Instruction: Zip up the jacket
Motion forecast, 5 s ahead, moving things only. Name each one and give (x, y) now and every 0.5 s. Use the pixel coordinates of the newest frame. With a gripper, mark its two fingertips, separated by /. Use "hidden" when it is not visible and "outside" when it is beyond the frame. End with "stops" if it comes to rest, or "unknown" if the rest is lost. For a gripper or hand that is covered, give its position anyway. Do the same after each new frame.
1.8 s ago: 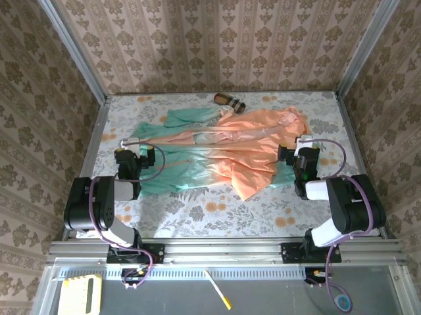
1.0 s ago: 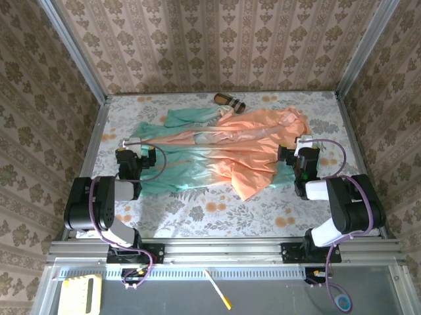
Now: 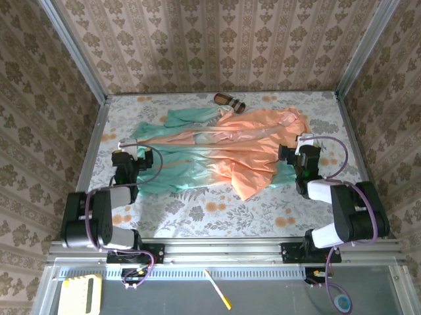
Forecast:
peach and teal jacket: (224, 149) (224, 149) (226, 149) (237, 149) (239, 148) (244, 149) (252, 151) (261, 152) stops
robot's left gripper: (124, 151)/(146, 150) (140, 151)/(153, 149) (176, 168)/(182, 168) (208, 174)/(217, 176) (174, 142)/(182, 140) (186, 171)/(193, 171) (209, 184)/(217, 186) (202, 182)/(211, 183) (201, 201)/(202, 201) (200, 197)/(200, 197) (206, 189)/(206, 189)
robot's right gripper: (285, 144)/(309, 146) (262, 138)/(284, 138) (226, 170)/(237, 167) (256, 160)/(266, 163) (255, 166)/(267, 169) (254, 147)/(266, 150) (259, 141)/(274, 144) (244, 174)/(259, 174) (227, 194)/(236, 194) (249, 184)/(251, 184) (245, 170)/(258, 171)

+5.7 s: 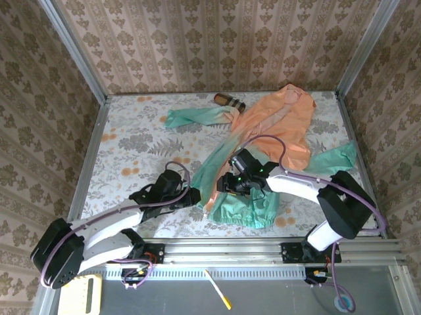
robot's left gripper: (197, 196)/(200, 196) (197, 200)/(208, 201) (205, 199)/(205, 199) (206, 197)/(206, 197) (210, 193)/(210, 193) (206, 194)/(206, 194) (204, 194)/(204, 194) (202, 196)/(205, 194) (198, 191)/(206, 189) (206, 199)/(216, 198) (208, 198)/(208, 198)
robot's right gripper: (218, 189)/(226, 191) (220, 195)/(227, 196) (228, 196)/(235, 197) (233, 190)/(241, 191) (223, 187)/(231, 189) (212, 190)/(221, 193) (213, 189)/(213, 189) (214, 188)/(214, 188) (218, 188)/(218, 188) (220, 188)/(220, 188) (217, 188)/(223, 190)

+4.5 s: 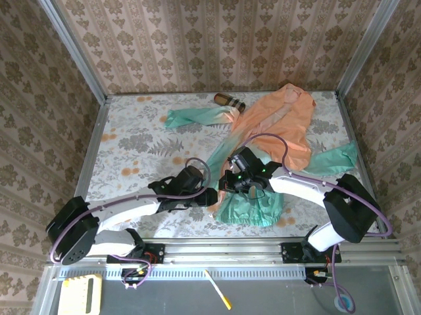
robot's left gripper: (206, 199)/(216, 198) (208, 198)/(208, 198) (210, 193)/(211, 193) (211, 194)/(211, 194) (200, 188)/(203, 187) (204, 194)/(210, 193) (209, 198)/(214, 197) (211, 194)/(213, 193) (212, 195)/(213, 194) (214, 196)/(214, 196) (200, 189)/(200, 189)
robot's right gripper: (220, 188)/(220, 188) (217, 188)/(223, 190) (215, 187)/(223, 190) (214, 187)/(218, 188) (215, 187)/(215, 187) (218, 187)/(218, 187) (216, 187)/(216, 187) (216, 188)/(216, 188) (216, 188)/(216, 188) (216, 189)/(219, 191) (226, 199)/(238, 203)

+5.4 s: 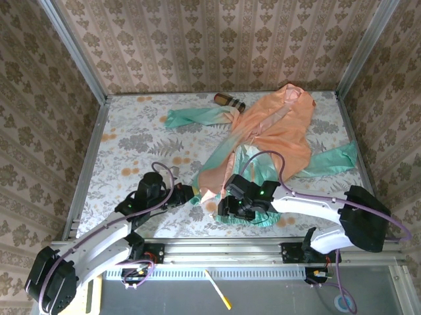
robot's left gripper: (196, 191)/(196, 191) (198, 196)/(198, 196) (197, 200)/(197, 200) (211, 195)/(211, 195) (215, 188)/(215, 188) (218, 187)/(218, 187) (221, 195)/(221, 195) (209, 178)/(209, 178) (215, 193)/(215, 193) (210, 188)/(210, 188) (219, 194)/(219, 194)
robot's right gripper: (222, 213)/(236, 215) (215, 214)/(229, 216) (219, 214)/(220, 214) (232, 199)/(232, 199) (239, 198)/(239, 198) (230, 195)/(230, 195) (233, 181)/(233, 181) (235, 190)/(235, 190) (235, 186)/(235, 186) (227, 192)/(227, 192) (226, 189)/(226, 189)

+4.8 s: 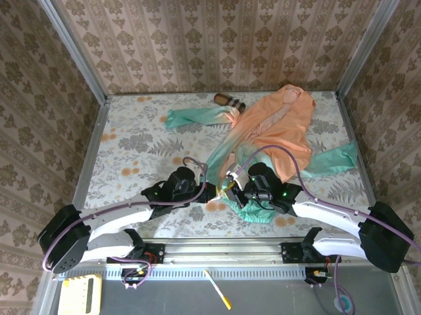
robot's left gripper: (216, 190)/(216, 190) (216, 196)/(216, 196) (205, 181)/(205, 181) (212, 179)/(212, 179) (213, 174)/(213, 174) (211, 177)/(211, 177) (210, 180)/(210, 180) (213, 179)/(213, 179) stops
robot's right gripper: (224, 190)/(224, 190) (228, 184)/(228, 184) (225, 185)/(225, 185) (228, 180)/(228, 180) (225, 178)/(225, 178) stops

